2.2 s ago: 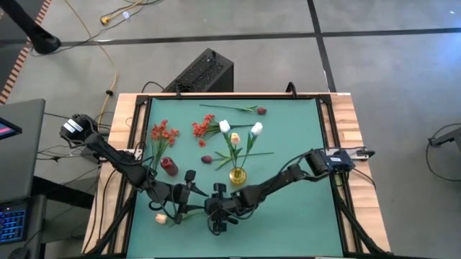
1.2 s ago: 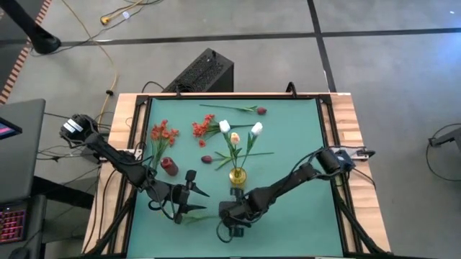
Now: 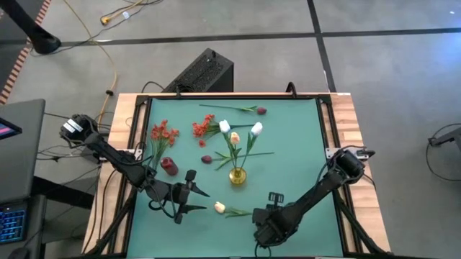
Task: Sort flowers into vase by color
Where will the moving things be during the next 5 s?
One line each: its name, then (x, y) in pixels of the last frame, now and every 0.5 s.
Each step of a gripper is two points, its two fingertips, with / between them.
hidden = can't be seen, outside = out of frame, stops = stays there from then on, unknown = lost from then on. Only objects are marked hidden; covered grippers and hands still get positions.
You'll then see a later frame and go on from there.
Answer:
peach tulip: (249, 212) (251, 212) (251, 214) (251, 216) (251, 216) (251, 215) (248, 213) (238, 208) (239, 185) (240, 163) (238, 159)
robot's left gripper: (210, 197)/(207, 207) (210, 197)/(207, 207) (210, 197)/(207, 207) (210, 197)/(207, 207) (210, 197)/(207, 207) (213, 195)/(211, 205) (215, 190)/(214, 201) (207, 185)/(206, 195) (206, 185)/(204, 195) (208, 180)/(206, 191) (208, 180)/(207, 190)
robot's right gripper: (268, 217)/(269, 211) (253, 212)/(255, 201) (254, 213)/(255, 202) (251, 218)/(253, 207) (250, 222)/(252, 211) (250, 220)/(252, 211) (251, 216)/(251, 216) (241, 211)/(241, 211) (232, 167)/(232, 167) (239, 164)/(238, 163) (234, 165)/(234, 164)

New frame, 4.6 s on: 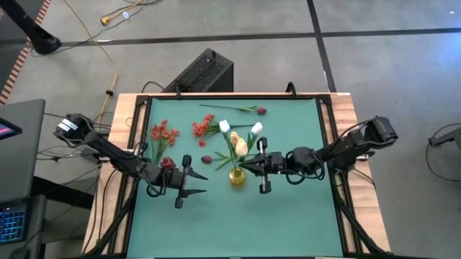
peach tulip: (241, 158) (237, 159) (235, 160) (232, 160) (229, 161) (226, 162) (223, 163) stops
robot's right gripper: (238, 165)/(238, 165) (234, 165)/(234, 164) (233, 166)/(233, 165) (232, 166)/(232, 163) (232, 167)/(232, 163) (238, 169)/(238, 158) (252, 187)/(252, 176) (266, 164)/(268, 157) (265, 153)/(267, 146) (267, 155)/(268, 149) (267, 153)/(267, 153)

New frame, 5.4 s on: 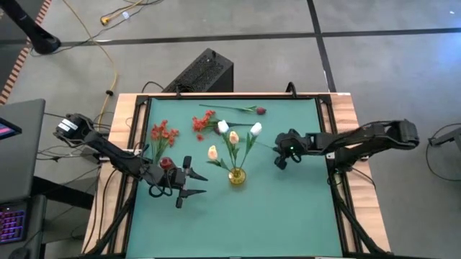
dark purple tulip: (243, 138) (245, 121) (246, 105) (228, 143) (197, 178) (182, 193) (180, 196) (179, 197) (179, 201) (179, 200) (176, 189)
robot's left gripper: (208, 181)/(207, 191) (208, 181)/(207, 191) (208, 181)/(207, 190) (207, 184)/(204, 195) (201, 194)/(196, 205) (197, 199)/(193, 210) (215, 198)/(212, 209) (214, 196)/(212, 207) (213, 200)/(212, 205) (213, 202)/(213, 202) (210, 194)/(210, 194)
robot's right gripper: (273, 149)/(273, 149) (268, 135)/(268, 135) (270, 130)/(270, 130) (261, 169)/(261, 169) (228, 200)/(228, 200) (223, 201)/(223, 201) (223, 200)/(223, 200) (223, 200)/(223, 200) (223, 199)/(223, 199) (222, 202)/(222, 196) (223, 206)/(223, 190)

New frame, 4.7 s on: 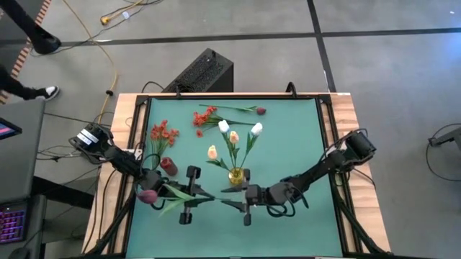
dark purple tulip: (179, 198) (175, 183) (168, 167) (154, 147) (157, 144) (159, 143) (168, 150) stops
robot's left gripper: (214, 199)/(214, 199) (202, 189)/(202, 189) (185, 180)/(185, 180) (171, 158)/(171, 158) (166, 150)/(166, 150) (164, 150)/(164, 150) (165, 154)/(165, 158) (156, 165)/(157, 171) (161, 175)/(162, 181) (165, 172)/(166, 179) (171, 166)/(171, 173)
robot's right gripper: (221, 201)/(221, 191) (229, 208)/(229, 192) (233, 206)/(233, 191) (234, 208)/(234, 192) (237, 210)/(237, 195) (240, 215)/(239, 200) (241, 218)/(240, 203) (242, 218)/(241, 203) (255, 190)/(258, 177) (264, 143)/(269, 133) (253, 111)/(255, 101)

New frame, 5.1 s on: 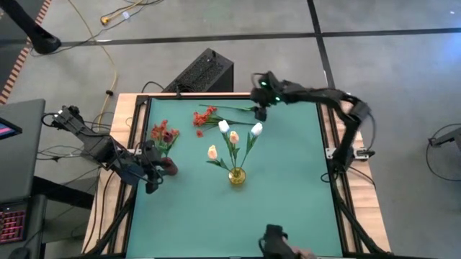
dark red tulip: (236, 109) (236, 109) (244, 103) (262, 94) (264, 119) (244, 178) (239, 222) (230, 225) (227, 225) stops
robot's left gripper: (171, 165)/(172, 172) (171, 165)/(172, 171) (171, 164)/(172, 171) (171, 168)/(171, 175) (174, 184)/(173, 191) (187, 193)/(185, 200) (193, 206)/(193, 212) (205, 219)/(205, 225) (216, 229)/(216, 233) (219, 229)/(219, 234) (220, 228)/(220, 232)
robot's right gripper: (250, 110)/(252, 100) (251, 117)/(252, 108) (258, 111)/(258, 110) (266, 89)/(266, 89) (266, 115)/(267, 115) (254, 168)/(254, 167) (248, 209)/(248, 208) (242, 209)/(242, 209) stops

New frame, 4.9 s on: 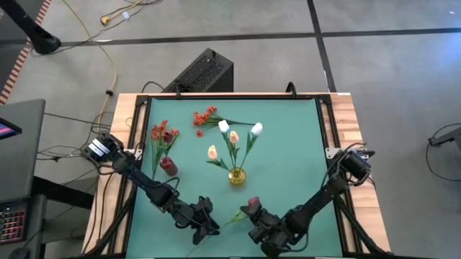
dark red tulip: (226, 225) (225, 222) (222, 220) (220, 218) (218, 217) (217, 217) (219, 220) (220, 221) (220, 221) (224, 209) (208, 216)
robot's left gripper: (220, 228)/(220, 233) (219, 227)/(219, 231) (220, 227)/(220, 228) (220, 228)/(220, 228) (221, 223)/(221, 228) (219, 220)/(219, 226) (219, 220)/(219, 225) (219, 223)/(219, 223) (219, 223)/(219, 223) (220, 214)/(220, 214) (203, 184)/(203, 184)
robot's right gripper: (241, 208)/(241, 207) (240, 205)/(239, 205) (237, 203)/(237, 203) (236, 204)/(236, 204) (231, 204)/(231, 204) (228, 200)/(227, 200) (228, 201)/(228, 201) (229, 202)/(228, 202) (230, 204)/(228, 202) (236, 200)/(234, 196) (238, 193)/(236, 186)

